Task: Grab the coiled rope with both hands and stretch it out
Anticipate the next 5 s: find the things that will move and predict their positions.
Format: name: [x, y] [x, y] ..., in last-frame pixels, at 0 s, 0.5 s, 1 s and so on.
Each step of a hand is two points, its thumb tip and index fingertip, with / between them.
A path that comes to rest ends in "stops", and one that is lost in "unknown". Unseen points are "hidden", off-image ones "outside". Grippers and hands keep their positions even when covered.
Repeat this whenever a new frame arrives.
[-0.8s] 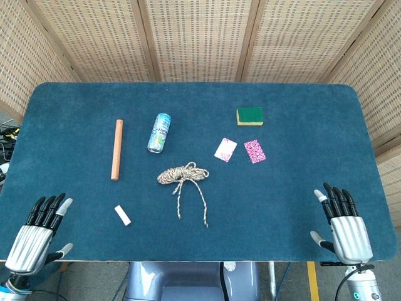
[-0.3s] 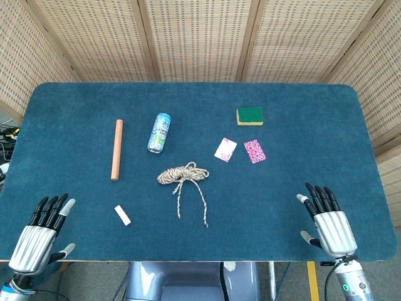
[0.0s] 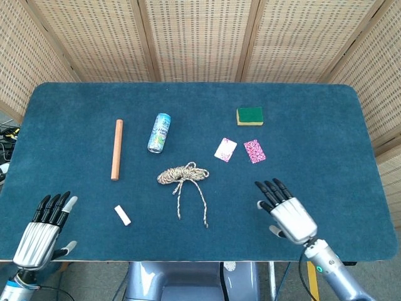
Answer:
left robot hand: [76, 242]/[76, 198] [78, 241]/[79, 196] [79, 241]/[81, 195] [79, 241]/[81, 196] [79, 241]/[82, 196] [80, 241]/[83, 196] [80, 242]/[84, 197] [83, 242]/[87, 197] [114, 231]/[125, 198] [151, 218]/[167, 201] [169, 216]/[179, 203]
right robot hand: [271, 227]/[259, 204] [223, 225]/[213, 214] [202, 223]/[193, 217] [202, 220]/[194, 216] [203, 218]/[197, 214] [203, 216]/[198, 213] [203, 215]/[198, 213] [202, 213]/[195, 210] [209, 203]/[204, 200] [216, 193]/[213, 190] [214, 193]/[210, 190]

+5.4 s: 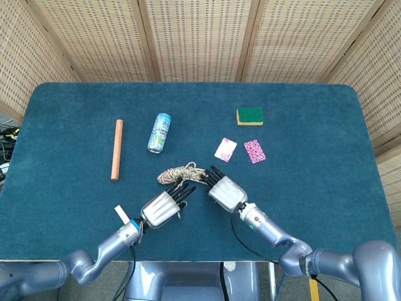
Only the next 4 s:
coiled braided rope: [184, 176] [184, 176] [184, 176] [184, 176] [183, 175] [181, 176] [178, 178] [178, 182] [178, 183]
left robot hand: [179, 217]/[186, 203] [183, 216]/[191, 208] [184, 214]/[191, 210] [182, 213]/[189, 210] [173, 207]/[179, 204] [146, 196]/[151, 191] [111, 182]/[115, 176] [96, 181]/[100, 174] [95, 194]/[111, 162]
right robot hand: [212, 193]/[208, 190] [212, 194]/[207, 191] [212, 194]/[208, 191] [212, 194]/[209, 191] [214, 194]/[211, 190] [226, 188]/[223, 184] [244, 179]/[242, 174] [266, 177]/[263, 173] [268, 179]/[259, 164]

